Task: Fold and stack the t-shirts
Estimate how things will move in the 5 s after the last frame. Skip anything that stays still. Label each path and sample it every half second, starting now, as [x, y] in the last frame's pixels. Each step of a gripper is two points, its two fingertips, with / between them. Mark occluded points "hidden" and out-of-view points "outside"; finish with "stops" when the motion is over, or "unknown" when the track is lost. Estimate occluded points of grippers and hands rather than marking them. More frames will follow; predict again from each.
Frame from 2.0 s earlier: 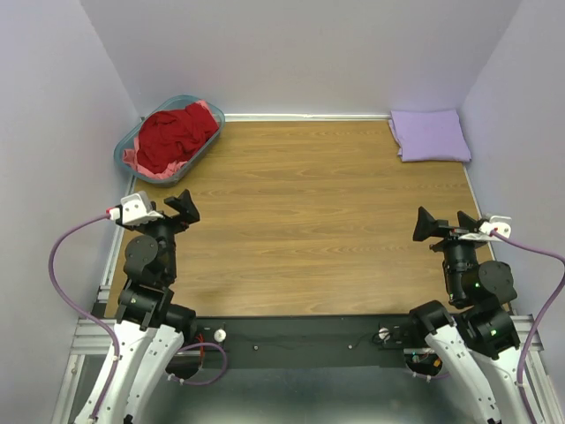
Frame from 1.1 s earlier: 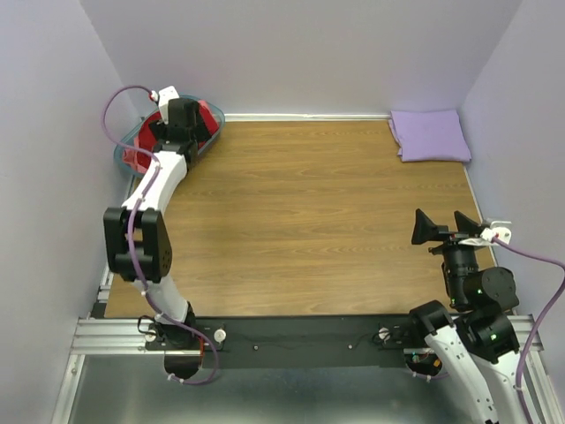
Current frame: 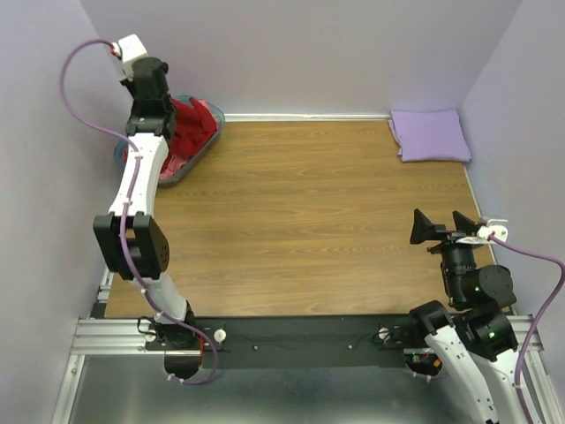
dark red t-shirt: [177, 128] [191, 112] [268, 130] [280, 210] [281, 228] [281, 228] [284, 219] [321, 160] [300, 204] [282, 216] [283, 215]
robot's left gripper: [139, 87]/[139, 87] [181, 42]/[181, 42] [232, 28]/[232, 28] [257, 115]/[257, 115] [250, 161]/[250, 161] [241, 157]/[241, 157] [240, 140]/[240, 140] [272, 54]/[272, 54] [255, 94]/[255, 94] [219, 114]/[242, 115] [216, 191]/[230, 190]
robot's right gripper: [419, 208]/[452, 209] [414, 208]/[447, 208] [414, 208]/[447, 208] [385, 199]/[416, 194] [322, 227]/[342, 221] [295, 251]/[312, 240] [318, 221]/[318, 221] [364, 163]/[364, 163] [289, 223]/[289, 222] [304, 227]/[312, 223] [327, 231]/[328, 230]

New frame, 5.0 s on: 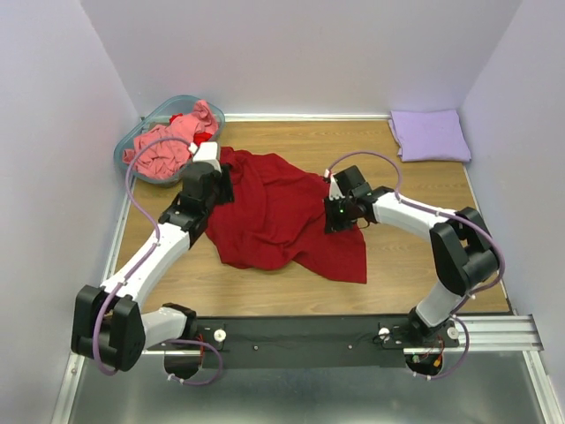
dark red t-shirt: [282, 216] [298, 215] [298, 216] [298, 216] [298, 216] [299, 215] [299, 214] [300, 213] [315, 202] [325, 201] [309, 204]
robot's left gripper: [216, 185]/[230, 184] [219, 207]/[232, 206] [213, 220]/[226, 217] [211, 233]/[221, 230] [211, 237]/[220, 234] [208, 236]/[214, 234] [212, 239]/[218, 236] [207, 234]/[207, 234] [210, 190]/[210, 190] [235, 153]/[235, 153] [222, 170]/[222, 170]
robot's right gripper: [326, 231]/[327, 231] [373, 222]/[373, 222] [342, 217]/[353, 218] [320, 220]/[332, 219] [308, 213]/[319, 211] [302, 219]/[313, 216] [301, 224]/[311, 221] [316, 211]/[325, 211] [346, 201]/[358, 204] [339, 205]/[353, 206] [341, 211]/[356, 211]

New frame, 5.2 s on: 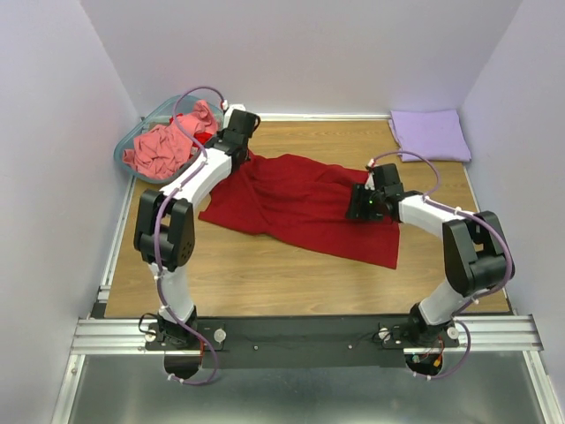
dark red t-shirt: [302, 205] [309, 200] [309, 200] [309, 200] [309, 200] [306, 203] [298, 210] [296, 211] [299, 208] [302, 205] [311, 191]
robot's left gripper: [231, 157]/[231, 157] [229, 143]/[247, 142] [182, 179]/[208, 172] [167, 192]/[191, 181] [166, 191]/[190, 180] [168, 190]/[191, 180] [175, 191]/[197, 183] [198, 207]/[216, 202] [219, 224]/[230, 221] [237, 206]/[245, 204] [221, 202]/[238, 197]
robot's right gripper: [347, 215]/[362, 216] [358, 205]/[373, 208] [266, 218]/[279, 206] [239, 229]/[246, 218] [240, 221]/[243, 216] [243, 225]/[243, 225] [254, 253]/[258, 243] [308, 224]/[318, 220] [325, 212]/[335, 209] [340, 194]/[350, 194] [344, 175]/[359, 175]

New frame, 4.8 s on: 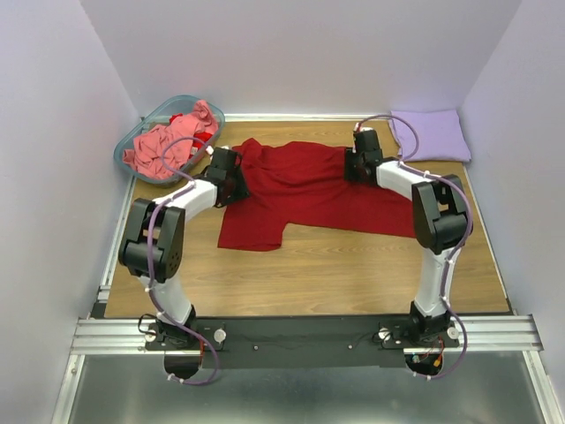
dark red t-shirt: [311, 191] [311, 191] [311, 191] [311, 191] [311, 190] [311, 190] [311, 190] [311, 189] [311, 189] [307, 168] [301, 134]
robot's left gripper: [235, 198]/[246, 194] [210, 232]/[229, 227] [213, 239]/[226, 236] [217, 238]/[225, 236] [222, 235]/[222, 235] [219, 220]/[219, 220] [221, 216]/[221, 216] [220, 211]/[220, 211] [219, 212]/[219, 212] [214, 182]/[214, 182] [140, 60]/[140, 60]
robot's right gripper: [345, 176]/[356, 176] [346, 194]/[366, 195] [351, 205]/[371, 206] [351, 207]/[371, 208] [352, 205]/[372, 207] [381, 208]/[404, 215] [413, 228]/[426, 237] [409, 234]/[418, 240] [413, 234]/[413, 234] [421, 198]/[421, 198] [489, 85]/[489, 85]

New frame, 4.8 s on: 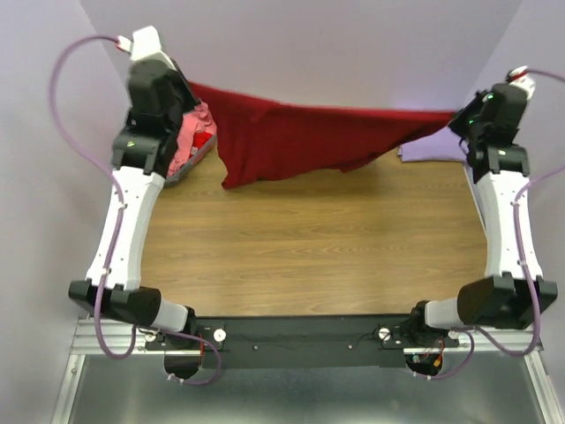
dark red t-shirt: [302, 137] [298, 129] [296, 209] [307, 242] [311, 245] [313, 241] [314, 246] [315, 251] stops
robot's left gripper: [183, 82]/[183, 82] [35, 93]/[35, 93] [86, 69]/[86, 69] [214, 154]/[214, 154] [223, 140]/[223, 140] [221, 142]/[221, 142] [220, 171]/[220, 171] [225, 188]/[225, 188] [230, 214]/[230, 214] [234, 215]/[234, 215] [239, 197]/[239, 197]
robot's right gripper: [456, 115]/[456, 115] [532, 82]/[532, 82] [511, 94]/[511, 94] [414, 179]/[414, 179] [407, 167]/[407, 167] [409, 159]/[409, 159] [416, 170]/[416, 170] [421, 175]/[421, 175] [418, 192]/[418, 192] [413, 202]/[419, 205] [336, 194]/[349, 192]

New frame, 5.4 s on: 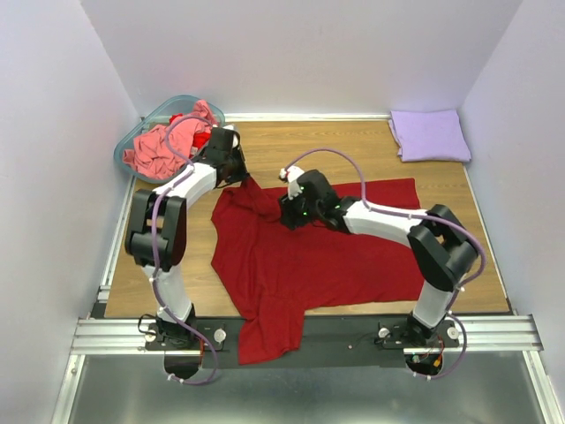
robot's left gripper: [248, 176]/[248, 176] [249, 172]/[249, 172] [251, 173]/[251, 173] [249, 173]/[249, 173] [241, 196]/[241, 196] [238, 234]/[238, 234] [239, 235]/[239, 235] [243, 249]/[243, 249] [247, 244]/[247, 244] [246, 257]/[246, 257] [247, 257]/[247, 257]
robot's right gripper: [282, 220]/[290, 214] [264, 220]/[272, 213] [264, 218]/[268, 214] [269, 215]/[269, 215] [278, 220]/[278, 220] [285, 229]/[285, 229] [288, 228]/[288, 228] [290, 229]/[290, 229] [293, 230]/[293, 230] [295, 232]/[295, 232] [298, 233]/[298, 233]

